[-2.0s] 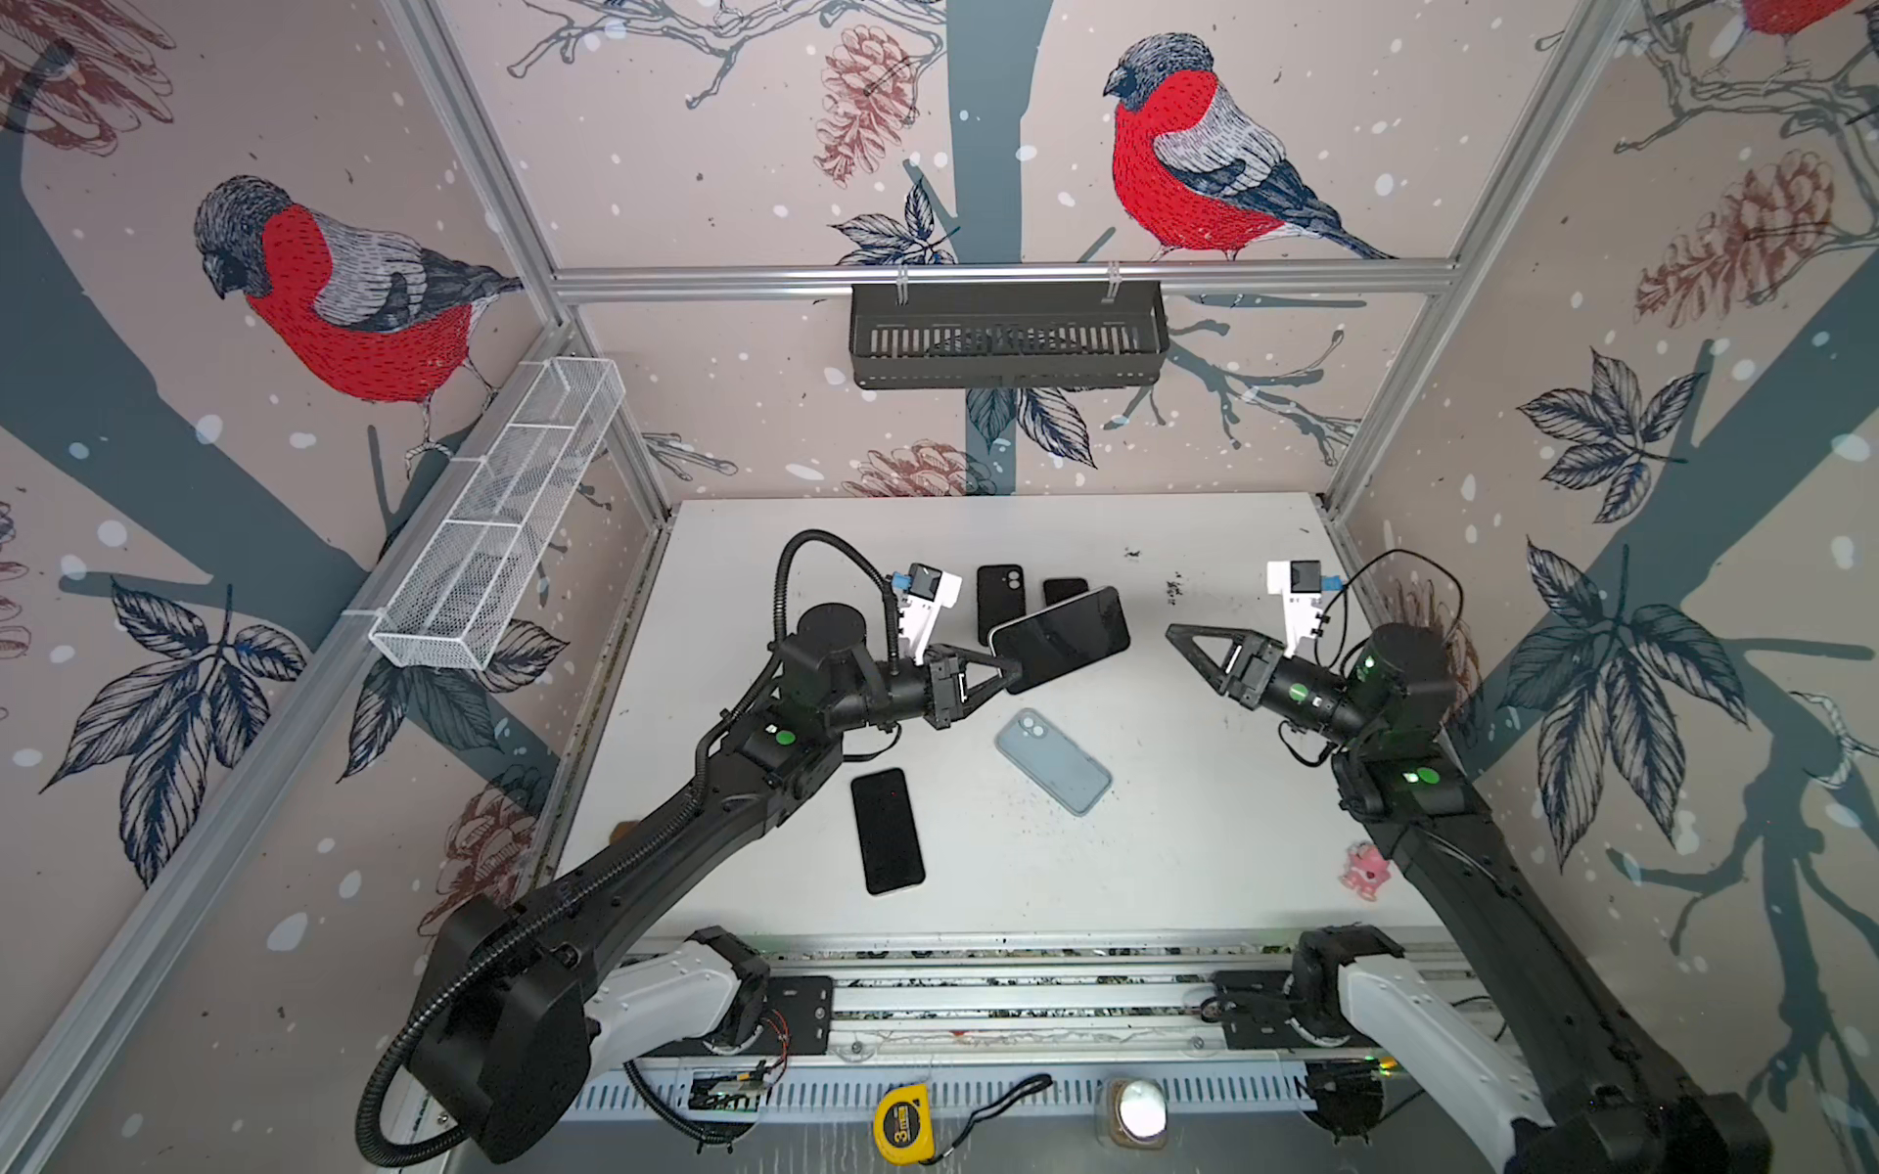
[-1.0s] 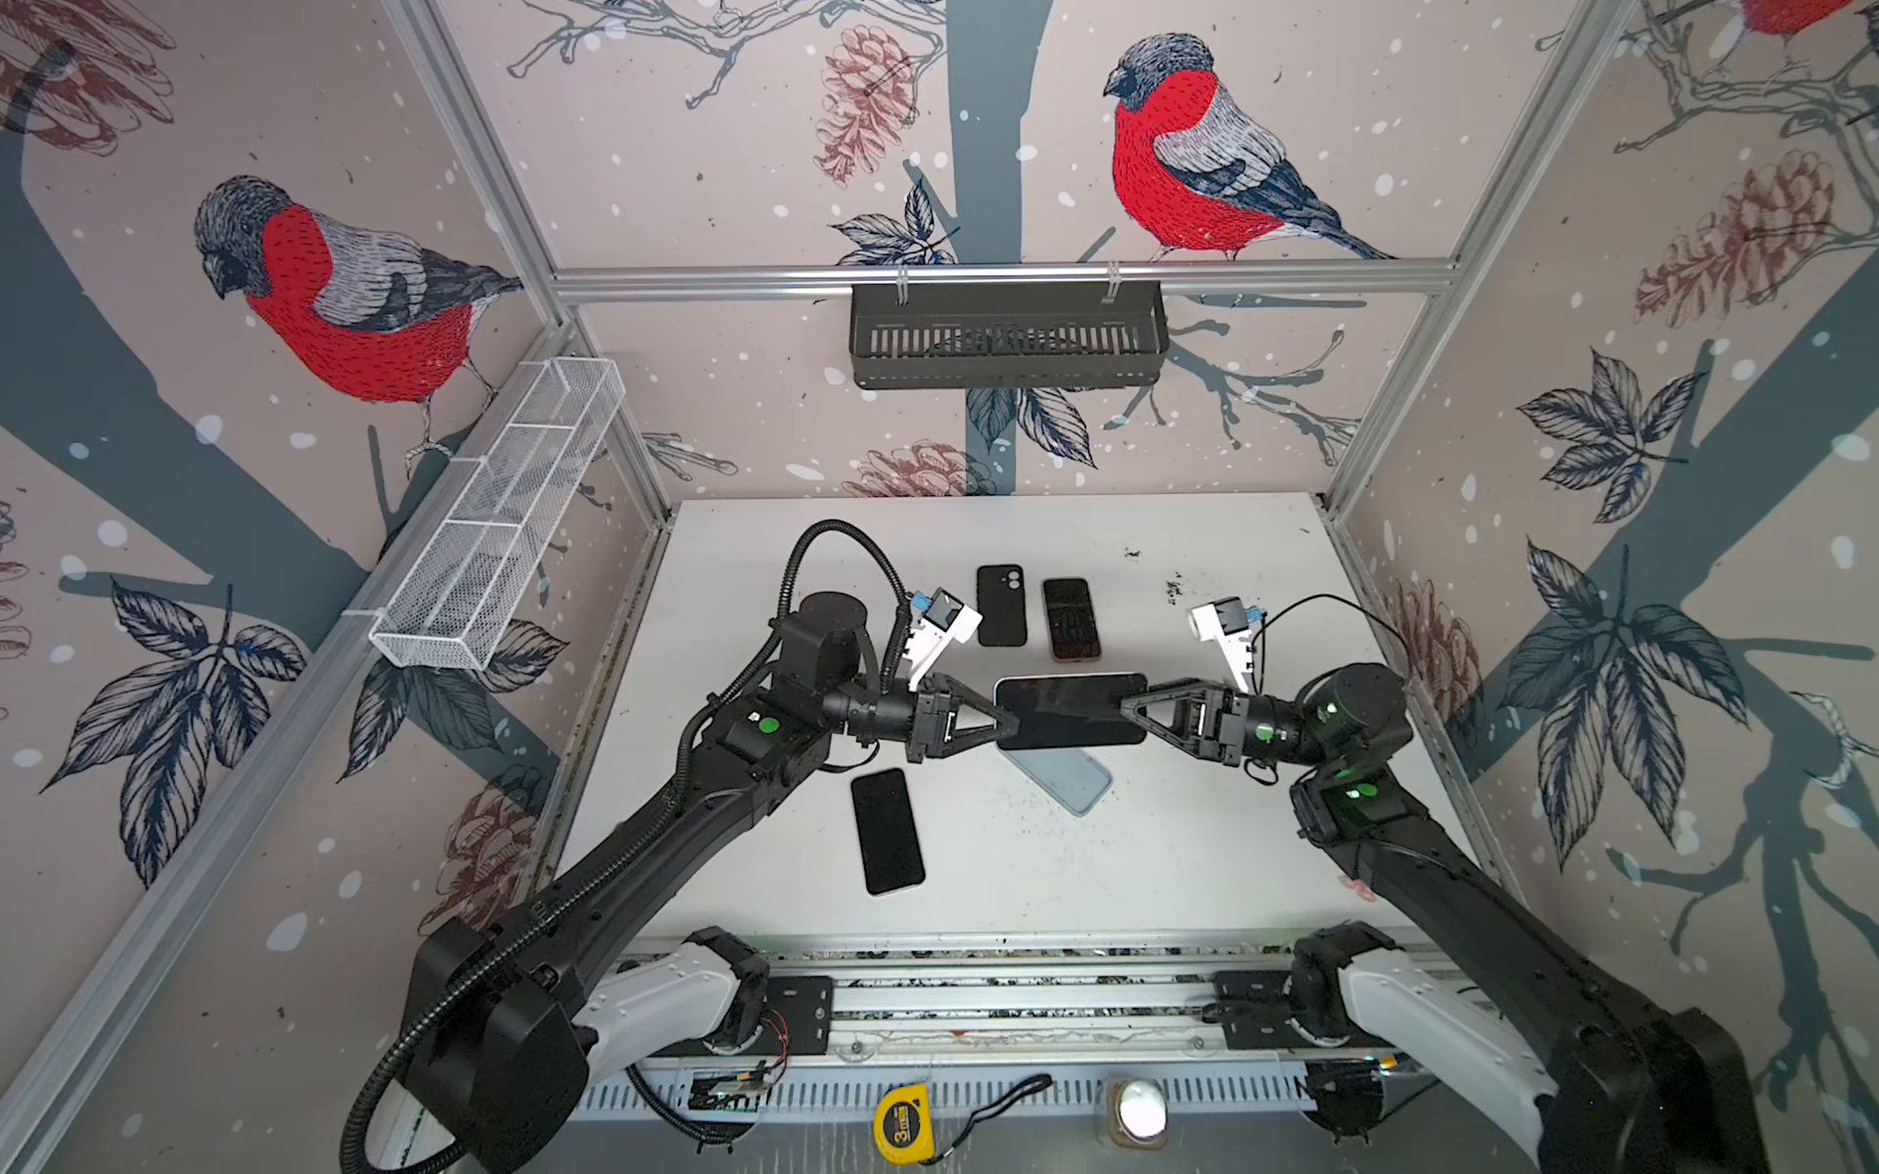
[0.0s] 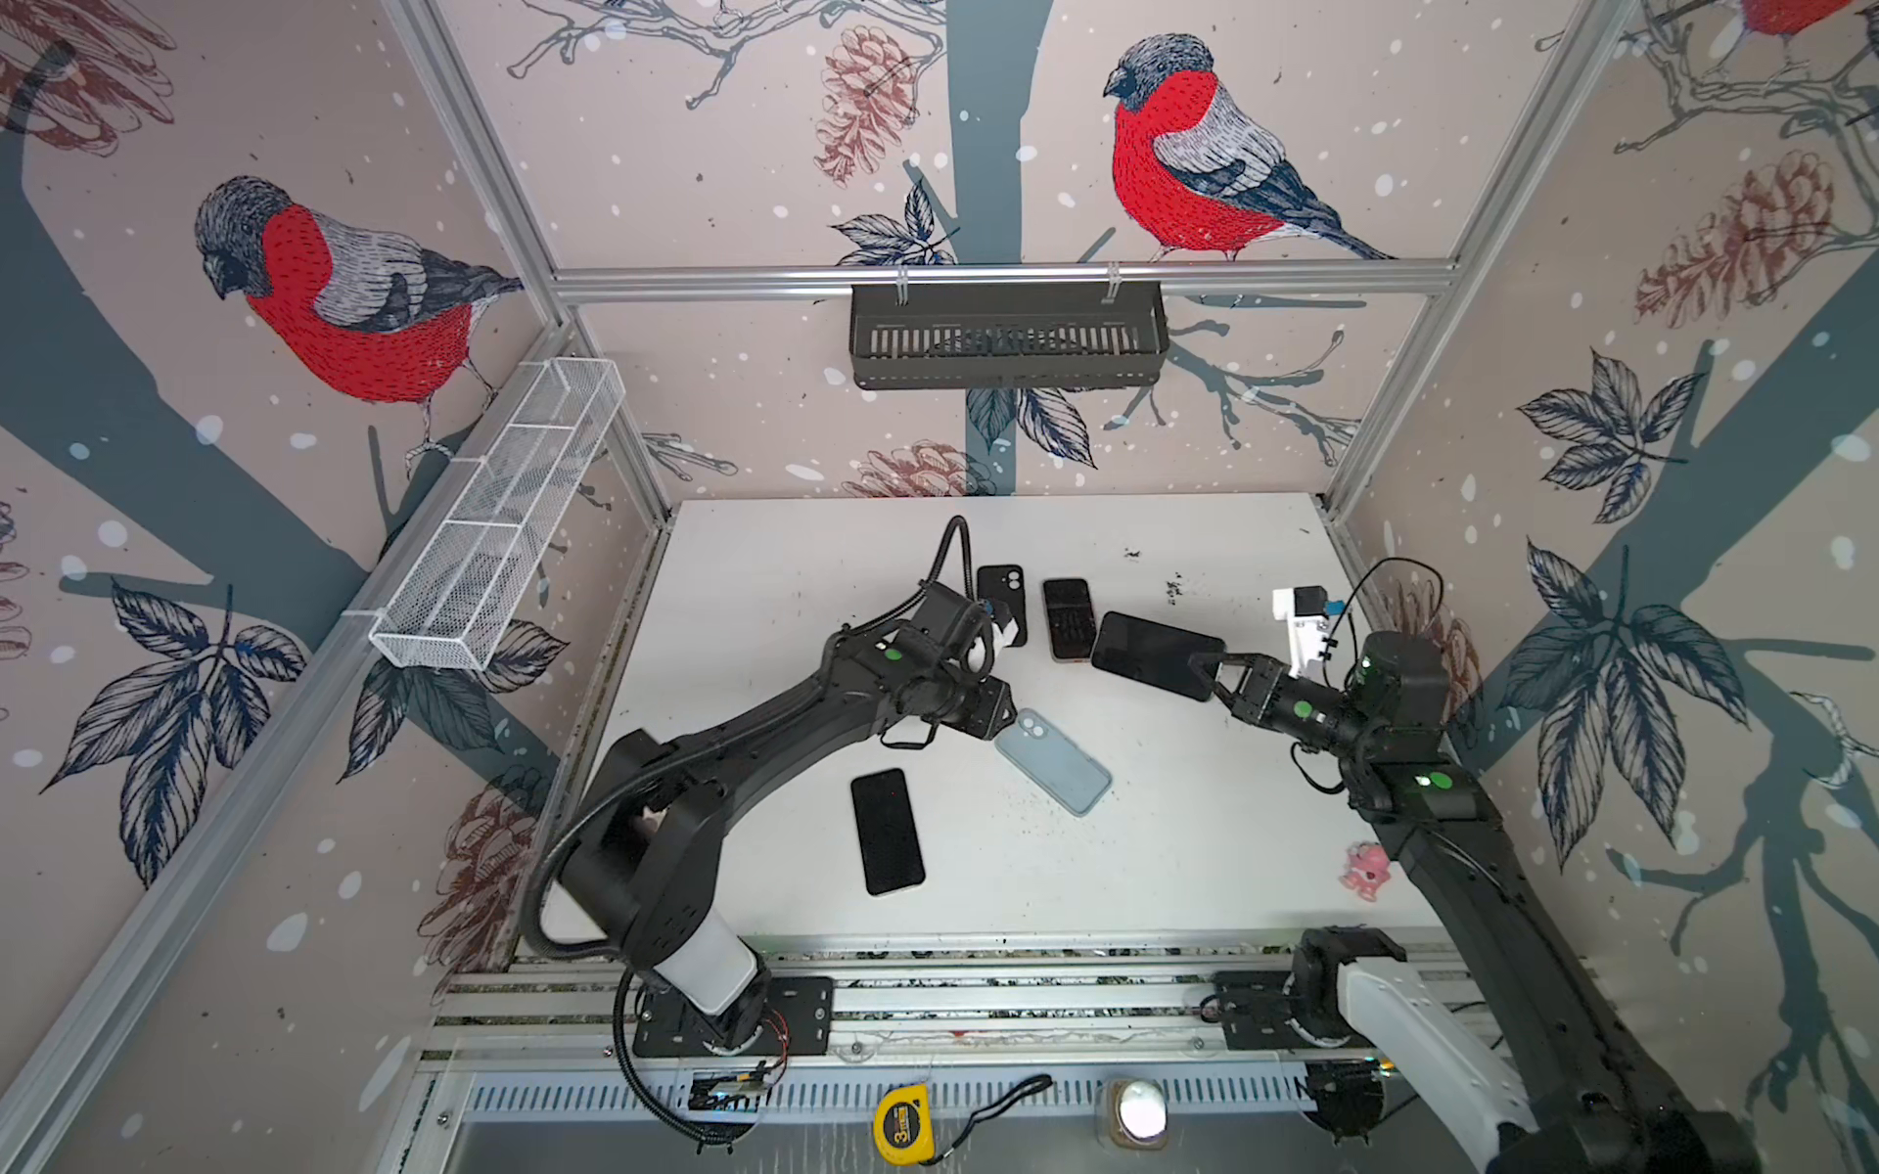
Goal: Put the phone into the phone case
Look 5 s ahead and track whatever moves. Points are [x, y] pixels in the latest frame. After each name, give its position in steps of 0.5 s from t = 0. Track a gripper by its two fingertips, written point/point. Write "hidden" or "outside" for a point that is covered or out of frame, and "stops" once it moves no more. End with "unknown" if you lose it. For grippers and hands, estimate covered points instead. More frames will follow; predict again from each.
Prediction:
black smartphone: [1157, 655] [1166, 678] [1166, 678] [1136, 701] [1099, 729] [1063, 757] [1058, 764] [1052, 770] [1039, 772] stops
light blue phone case: [1054, 760] [1054, 760] [1051, 757] [1040, 761] [1022, 772] [1004, 784] [1014, 785] [1022, 786] [1022, 785] [1027, 785] [1036, 779]
robot's left gripper: [994, 709]/[1014, 716] [1004, 713]/[1024, 722] [1004, 726]/[1008, 728] [964, 750]/[966, 750] [953, 751]/[984, 754] [947, 757]/[977, 756] [956, 775]/[984, 772] [963, 777]/[990, 774] stops
robot's right gripper: [1191, 657]/[1194, 658] [1196, 679]/[1198, 680] [1195, 679]/[1198, 681] [1162, 713]/[1165, 714] [1108, 731]/[1111, 732] [1092, 751]/[1095, 753] [1086, 760]/[1089, 762] [1078, 766]/[1081, 768] [1068, 768]/[1071, 770] [1058, 768]/[1061, 770] [1053, 763]/[1056, 767]

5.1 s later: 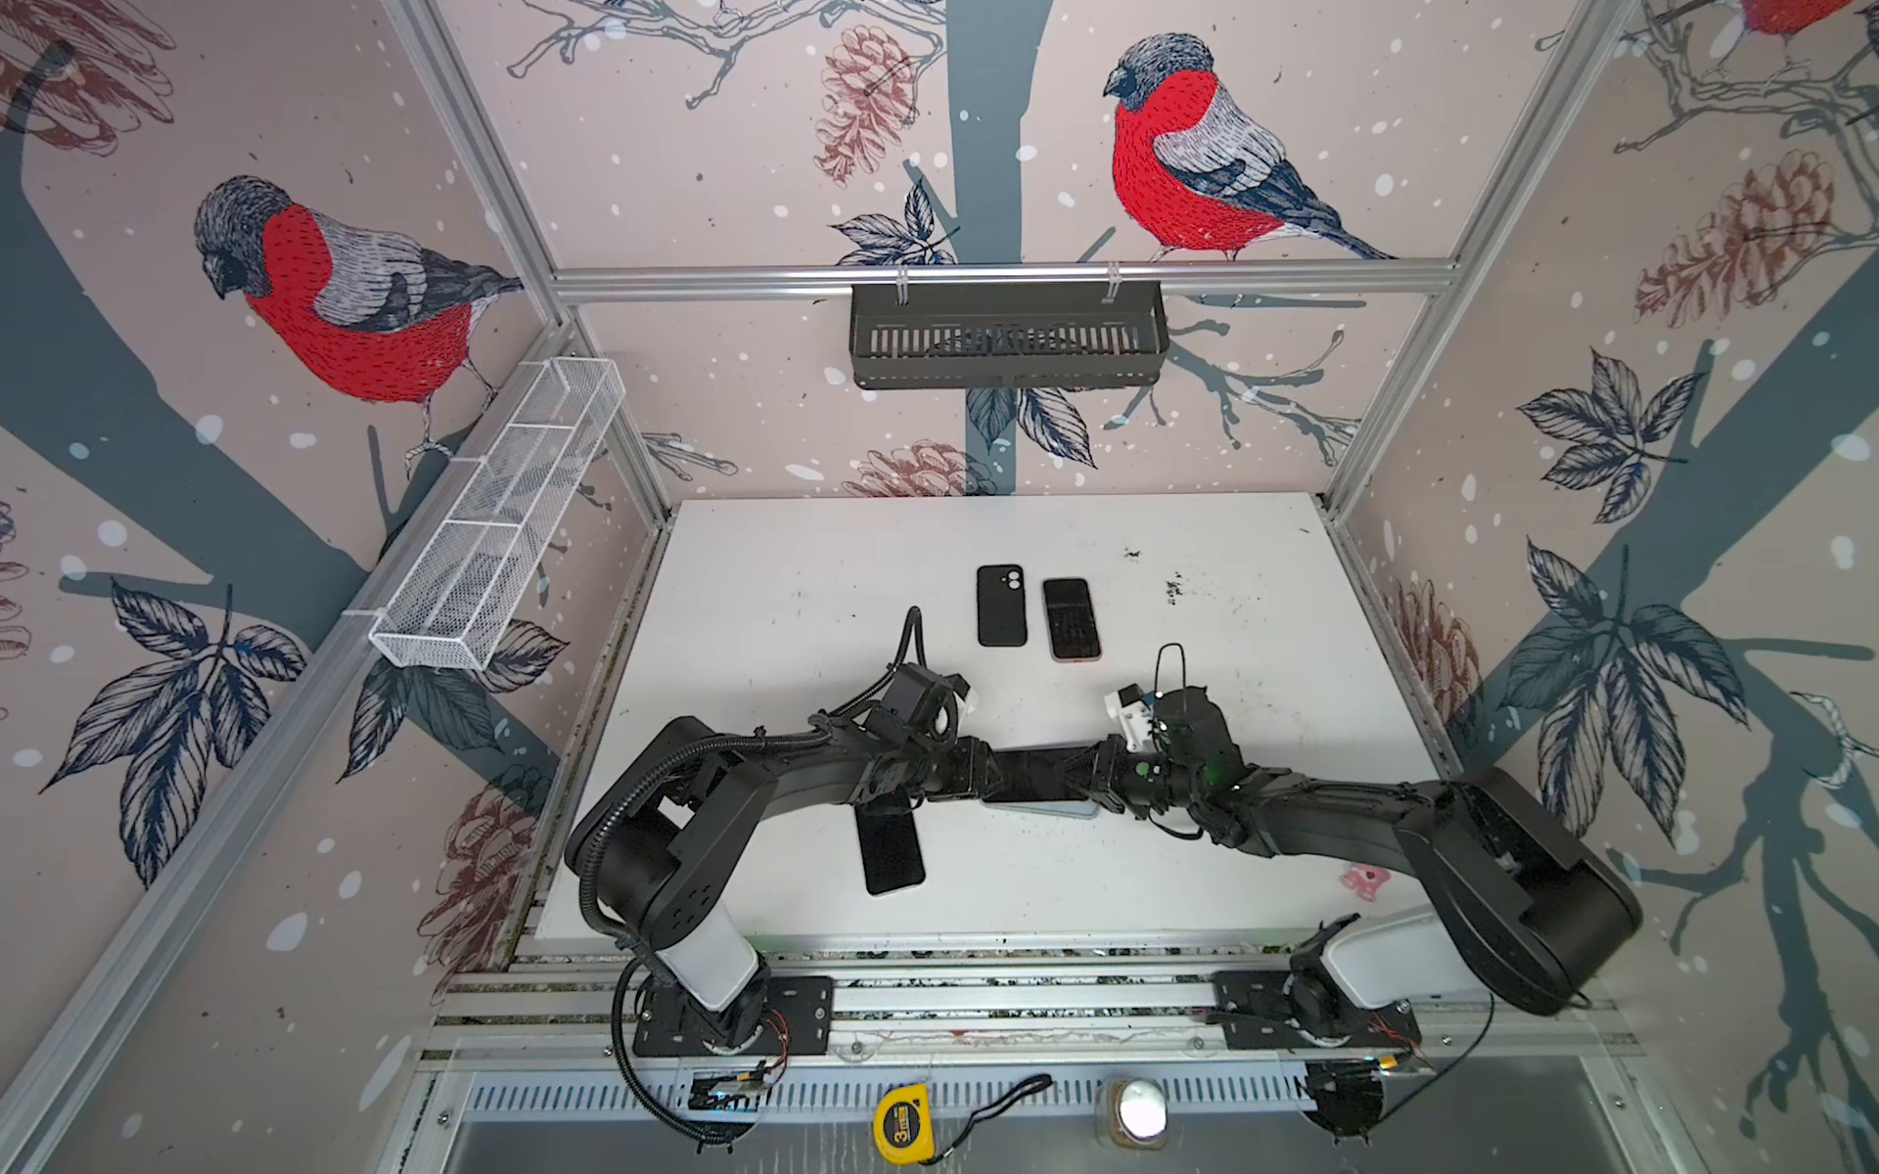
robot's right gripper: [1054, 770]/[1059, 775] [1055, 759]/[1073, 771] [1082, 765]/[1107, 773] [1094, 780]/[1110, 785] [1098, 792]/[1112, 796] [1100, 800]/[1107, 802] [1103, 799]/[1105, 800] [1107, 789]/[1114, 790] [1104, 803]/[1111, 804] stops

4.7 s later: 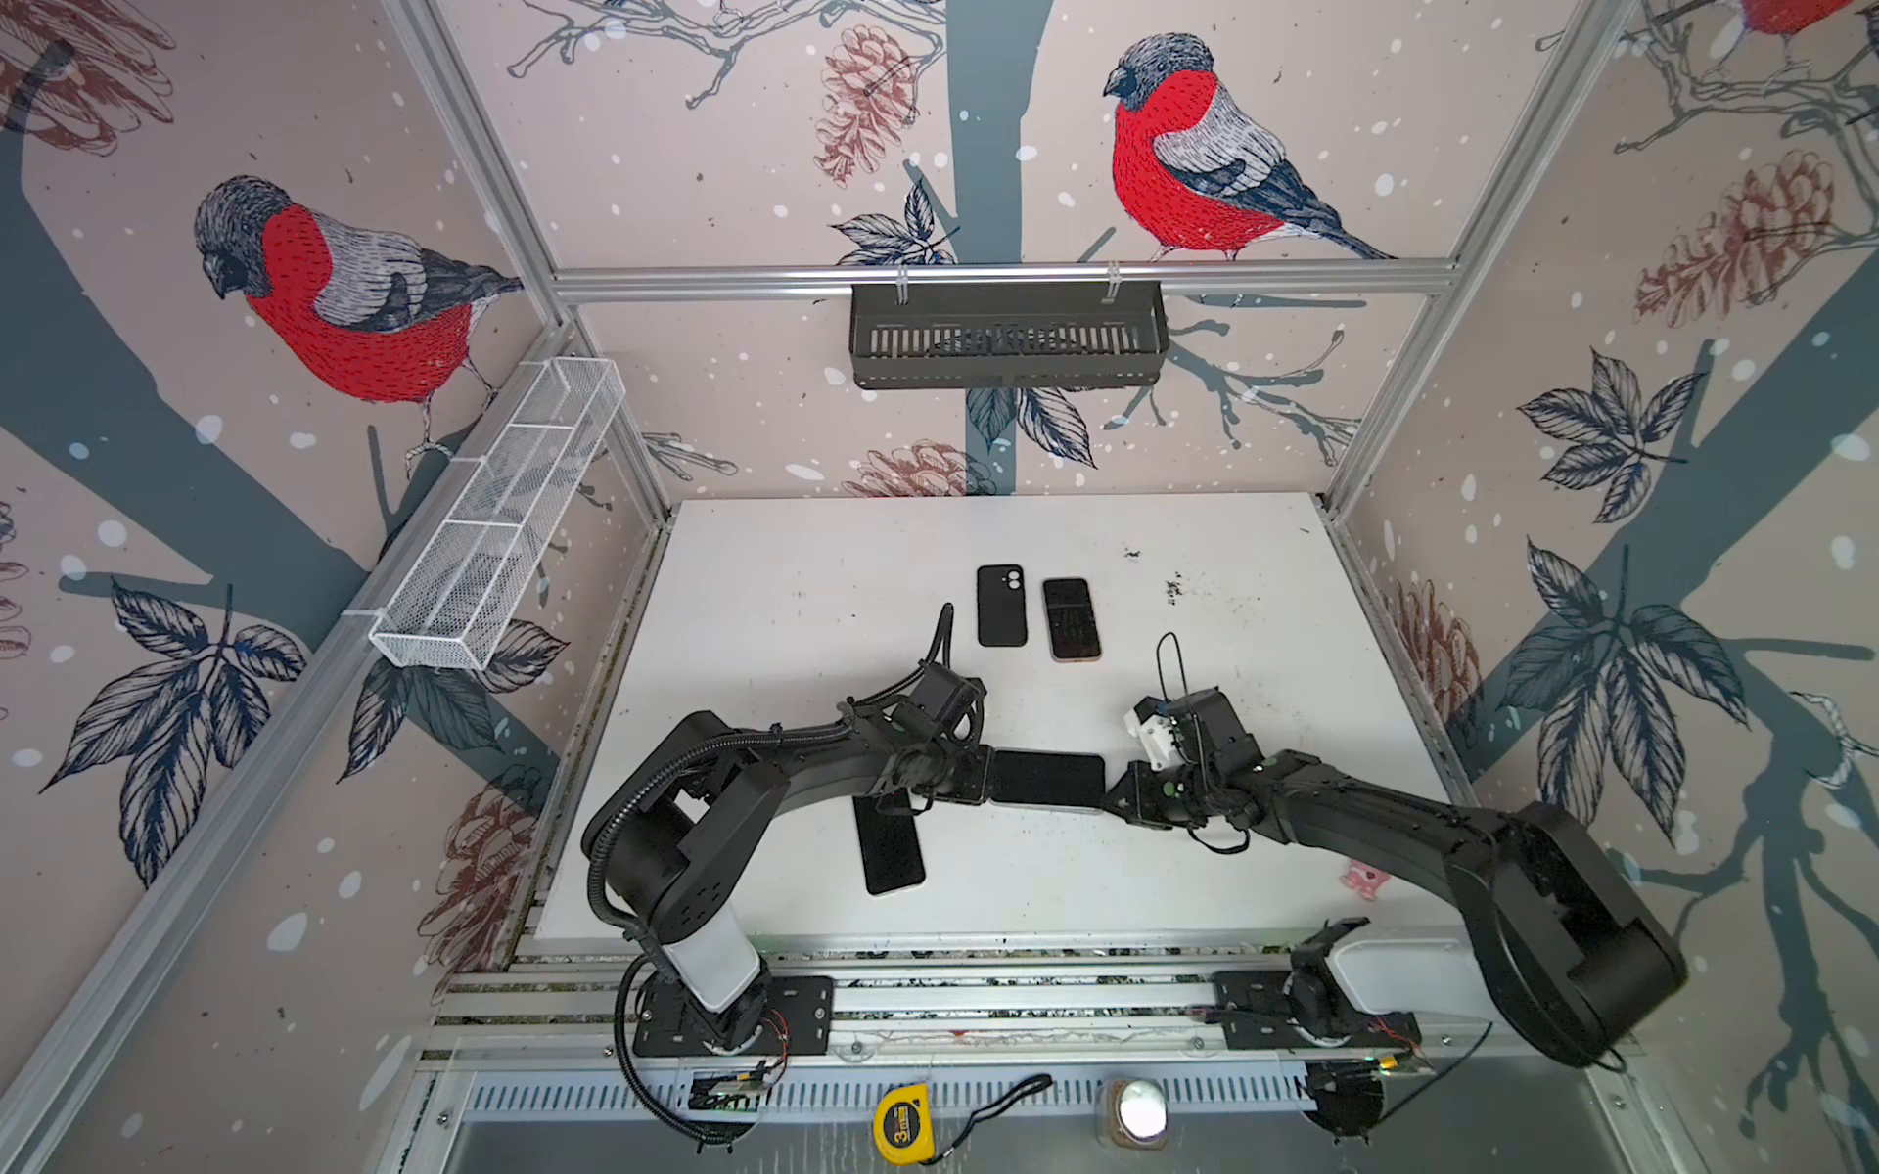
robot's left gripper: [987, 790]/[998, 790] [989, 789]/[1000, 790] [983, 782]/[996, 783] [992, 827]/[1005, 830] [978, 785]/[990, 786] [967, 767]/[984, 770] [956, 760]/[976, 763] [949, 777]/[964, 779] [961, 785]/[977, 786] [955, 772]/[971, 774] [954, 765]/[971, 768]
robot's right gripper: [1101, 805]/[1106, 806] [1102, 807]/[1103, 807] [1114, 757]/[1120, 758] [1101, 759]/[1106, 760] [1092, 793]/[1097, 794] [1090, 774]/[1099, 775] [1063, 805]/[1071, 806] [1092, 767]/[1102, 770] [1070, 807]/[1077, 807] [1068, 795]/[1076, 796] [1063, 813]/[1071, 812]

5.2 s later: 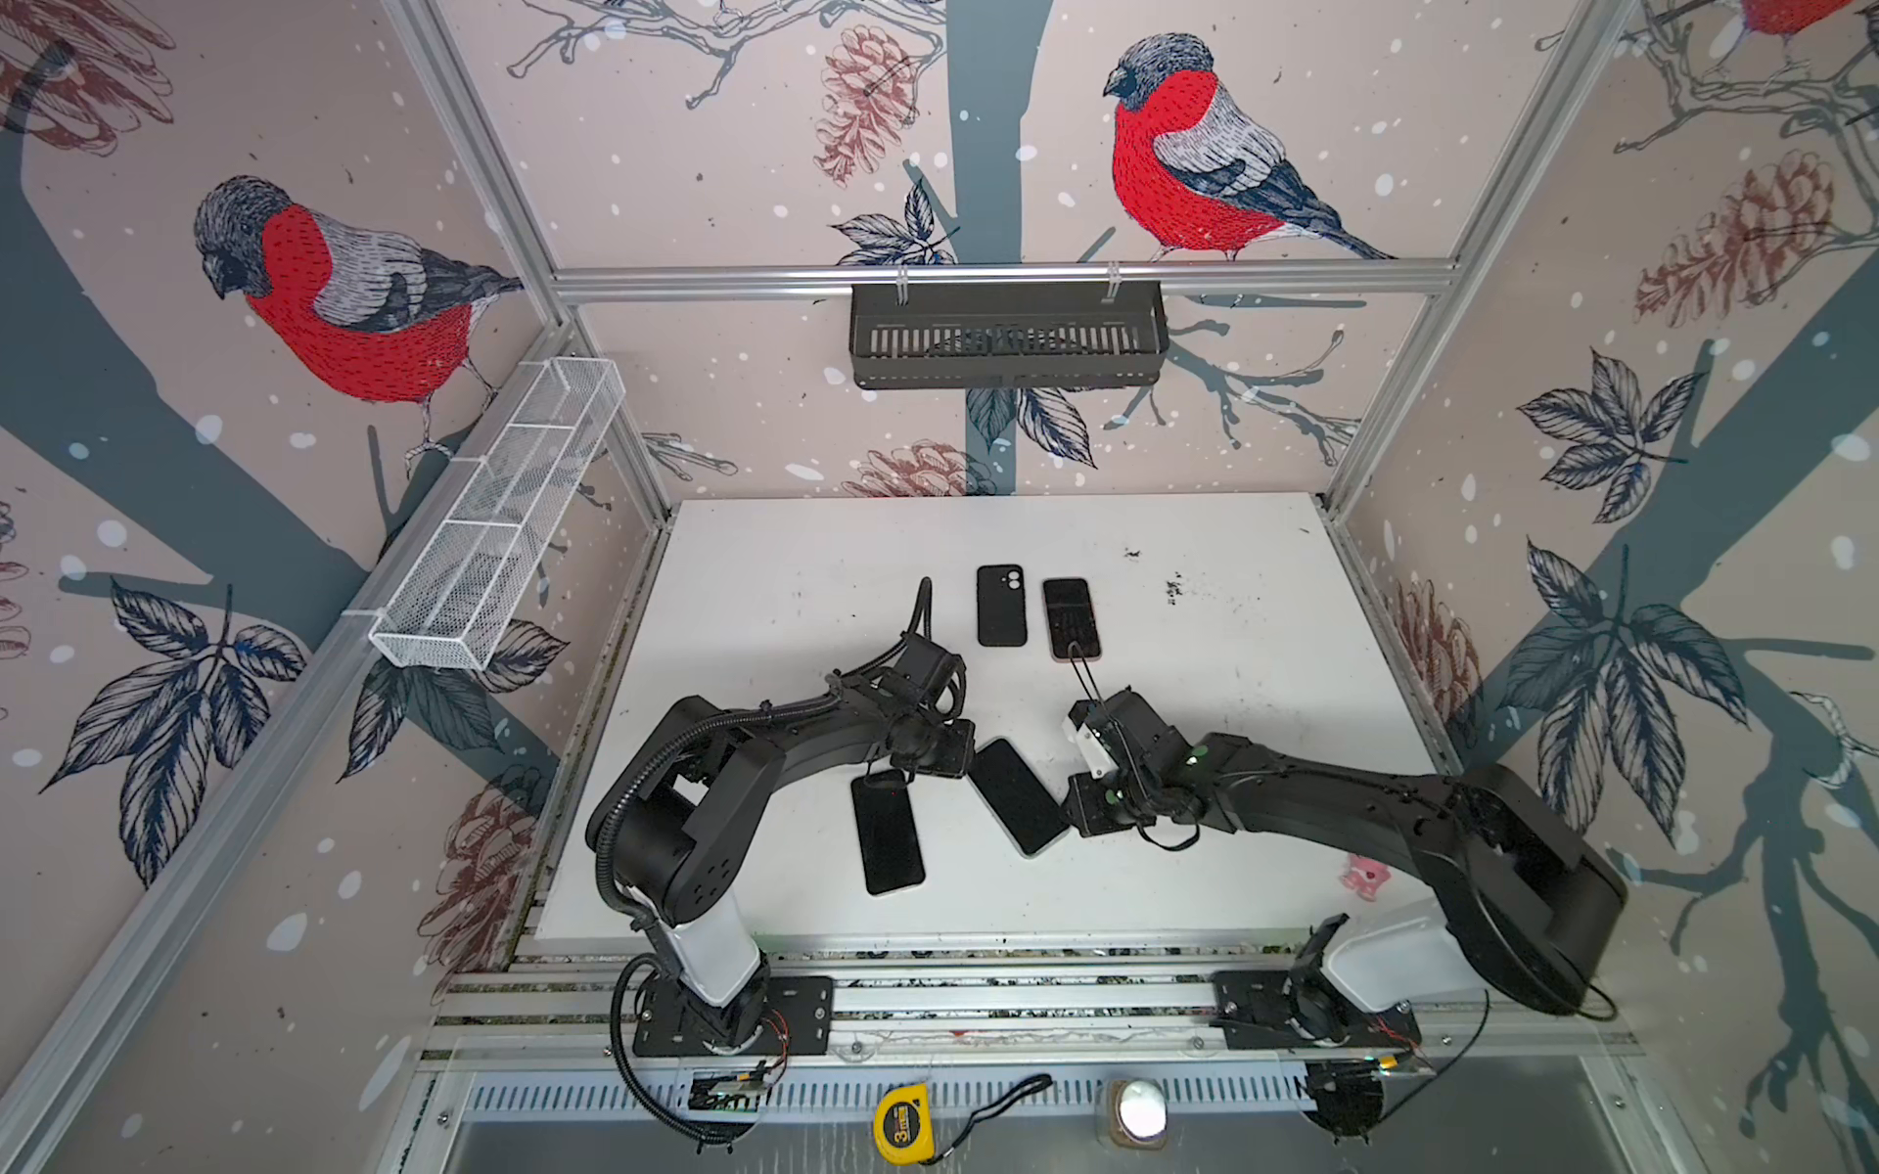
robot's left gripper: [957, 762]/[973, 764] [963, 762]/[976, 764] [963, 762]/[976, 764] [963, 762]/[976, 763] [963, 762]/[975, 763] [948, 762]/[962, 764] [871, 699]/[901, 702] [848, 713]/[882, 717] stops
robot's right gripper: [1061, 815]/[1070, 814] [1056, 814]/[1065, 812] [1065, 817]/[1074, 814] [1058, 824]/[1067, 819] [1058, 831]/[1066, 827] [1054, 811]/[1065, 805] [1025, 835]/[1046, 820] [1022, 844]/[1048, 825] [989, 798]/[1013, 783] [982, 758]/[1005, 745] [986, 782]/[1038, 748]

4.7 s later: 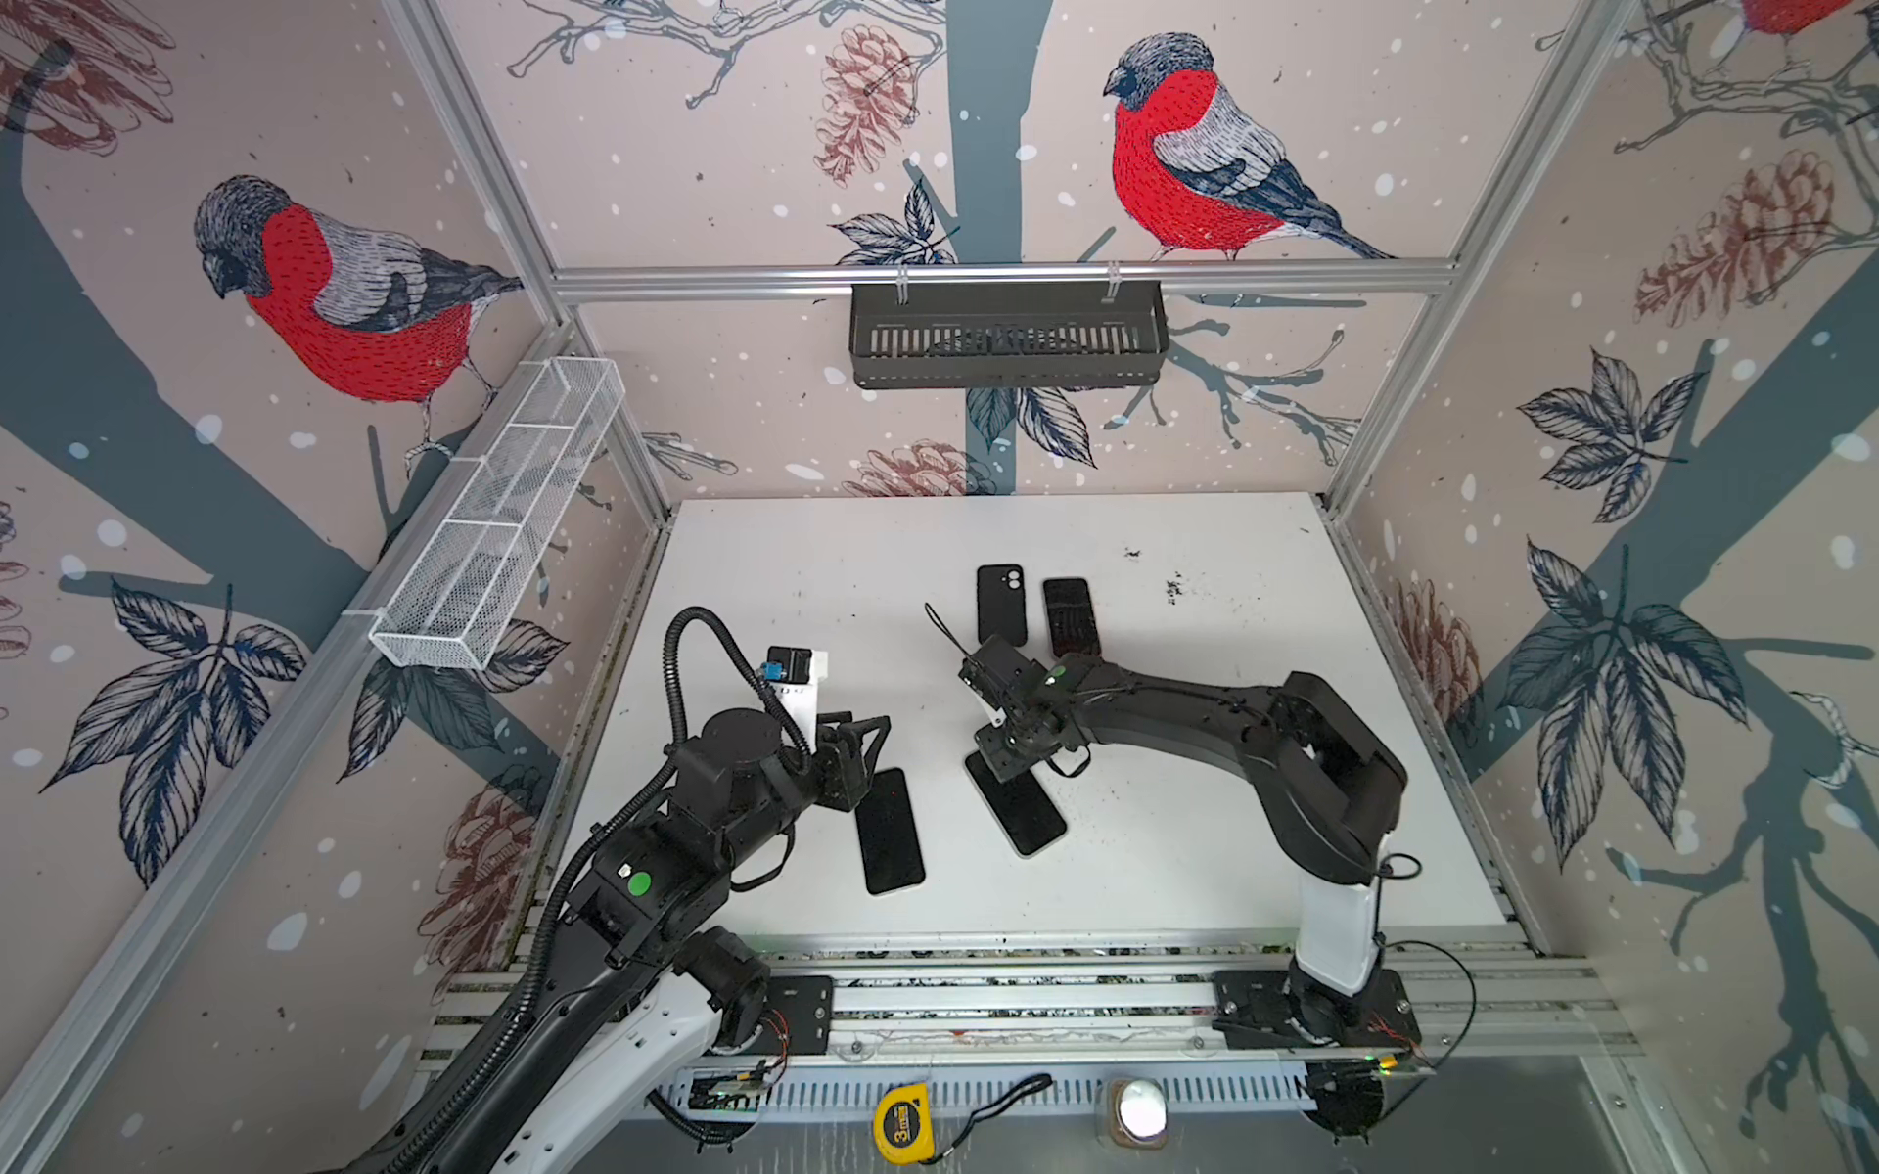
black smartphone: [1016, 798] [1016, 798] [1015, 791] [1063, 718] [1135, 638] [1139, 622] stops
light blue phone case: [1016, 798] [1016, 798] [1015, 791] [1063, 718] [1135, 639] stops
black phone case: [1001, 605] [1001, 605] [1001, 605] [1001, 605] [1001, 605] [1001, 605] [1001, 605] [1000, 606] [1003, 659] [1023, 740] [1036, 772]
robot's right gripper: [988, 760]/[1017, 743] [994, 819]/[1049, 781] [998, 824]/[1039, 795] [1050, 739]/[1098, 722] [1115, 642]/[1162, 640] [1112, 615]/[1170, 612] [1035, 597]/[1077, 593] [1014, 626]/[1036, 623] [1029, 671]/[1031, 671] [1096, 767]/[1099, 765] [1067, 764]/[1095, 745]

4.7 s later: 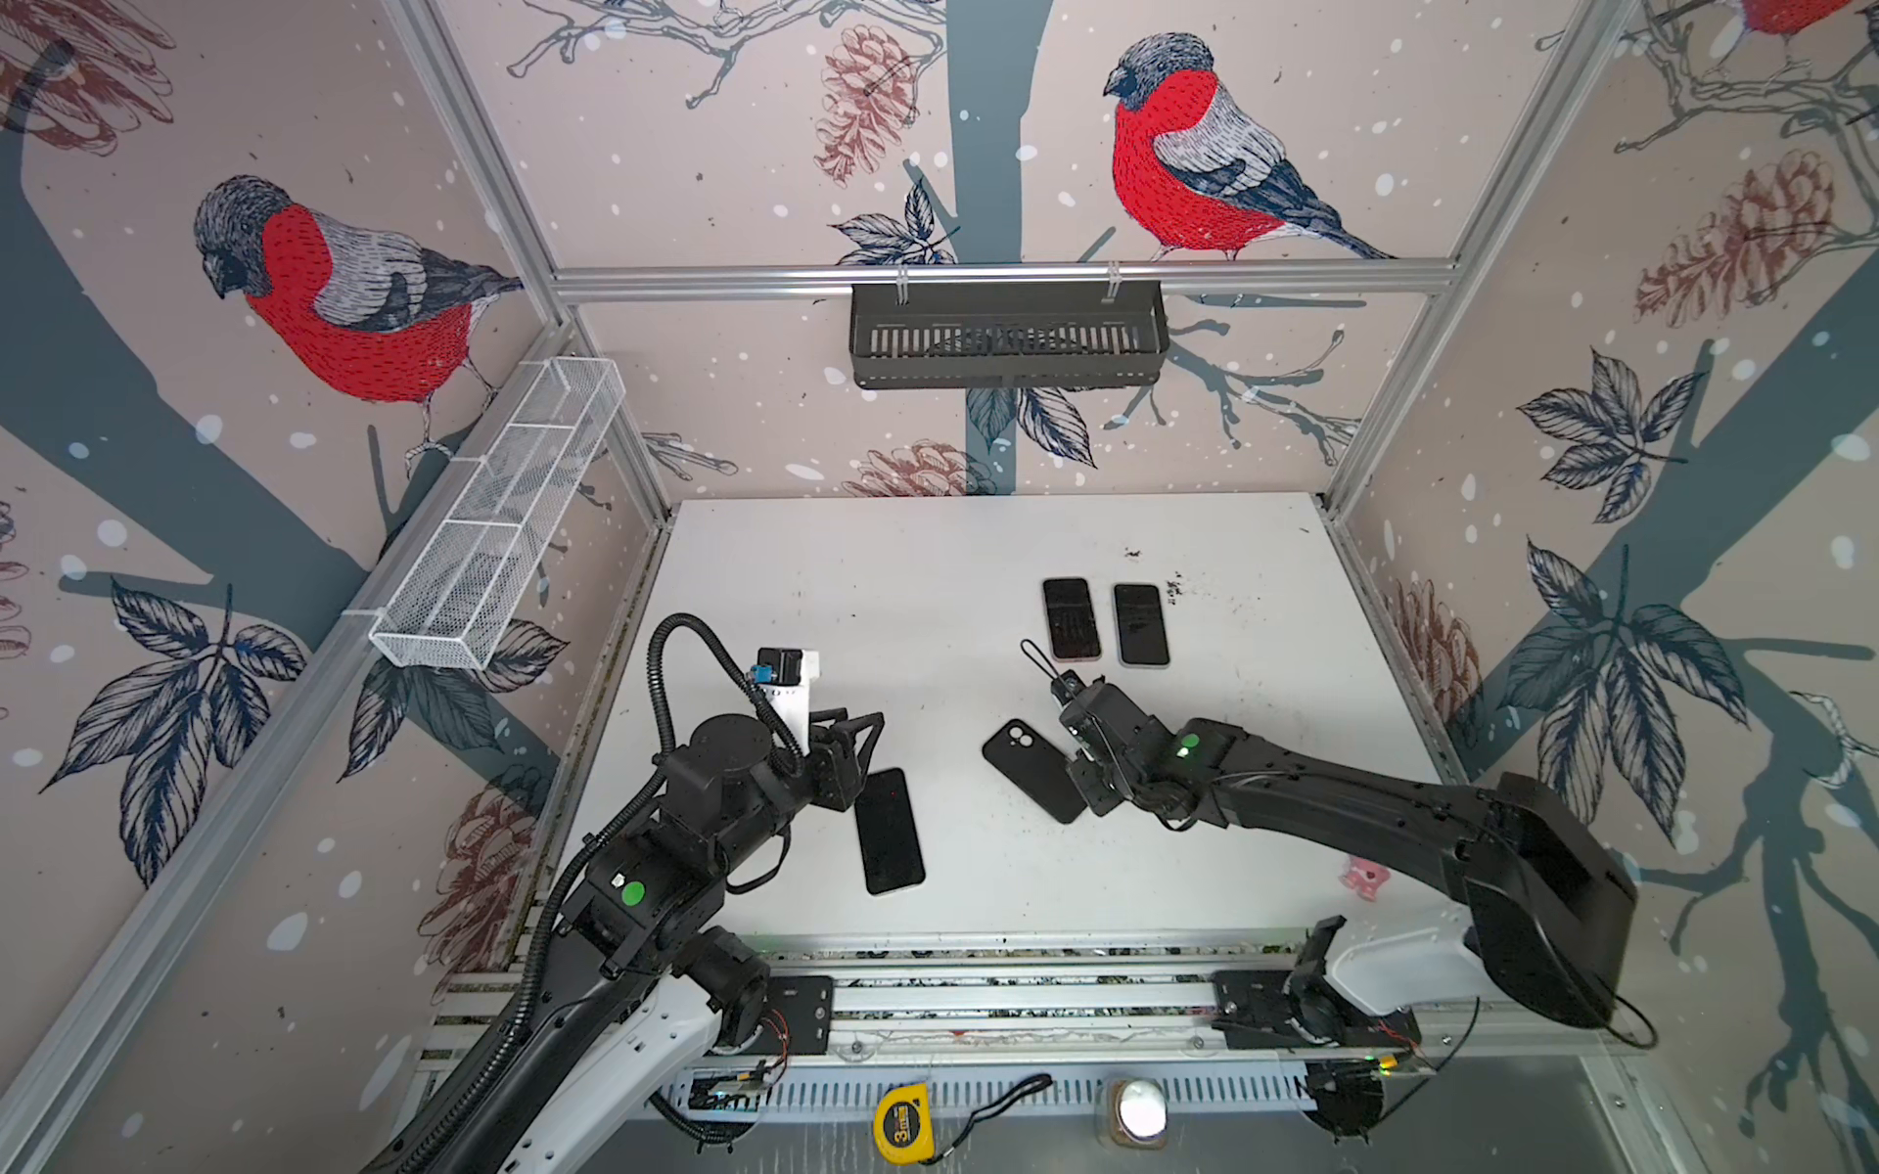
black smartphone: [887, 831] [887, 831] [887, 831] [888, 831] [902, 824] [928, 809] [928, 810] [928, 809] [978, 782] [1035, 755] [1043, 761]
robot's left gripper: [848, 712]/[881, 717] [846, 711]/[878, 716] [798, 703]/[832, 706] stops
robot's right gripper: [1087, 762]/[1096, 755] [1002, 795]/[1063, 755] [885, 851]/[946, 804] [846, 862]/[908, 814] [905, 840]/[966, 805] [922, 846]/[973, 812] [920, 844]/[972, 802] [917, 844]/[963, 802] [932, 818]/[972, 784] [1031, 782]/[1075, 759] [1017, 775]/[1080, 745]

